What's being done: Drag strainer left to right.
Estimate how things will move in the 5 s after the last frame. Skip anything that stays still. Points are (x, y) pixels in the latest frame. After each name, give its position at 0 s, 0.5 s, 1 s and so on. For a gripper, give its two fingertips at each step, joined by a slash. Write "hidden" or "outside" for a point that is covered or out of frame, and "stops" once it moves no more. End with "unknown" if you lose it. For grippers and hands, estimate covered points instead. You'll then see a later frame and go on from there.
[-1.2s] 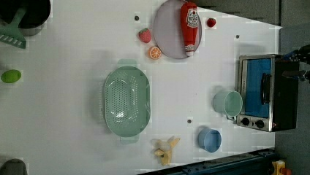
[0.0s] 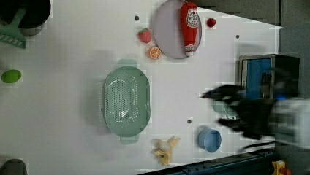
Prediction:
green oval strainer: (127, 102) (127, 102) (127, 102) (127, 102) (128, 101) (132, 100) (146, 99) (166, 96) (180, 96) (191, 96) (200, 94)
black robot gripper: (201, 96)/(218, 121) (150, 94)/(159, 122) (136, 93)/(142, 119) (127, 91)/(132, 115) (133, 86)/(137, 109) (139, 86)/(142, 109) (152, 86)/(155, 108) (170, 83)/(172, 104) (181, 86)/(184, 106) (191, 86)/(194, 105) (201, 82)/(204, 102)

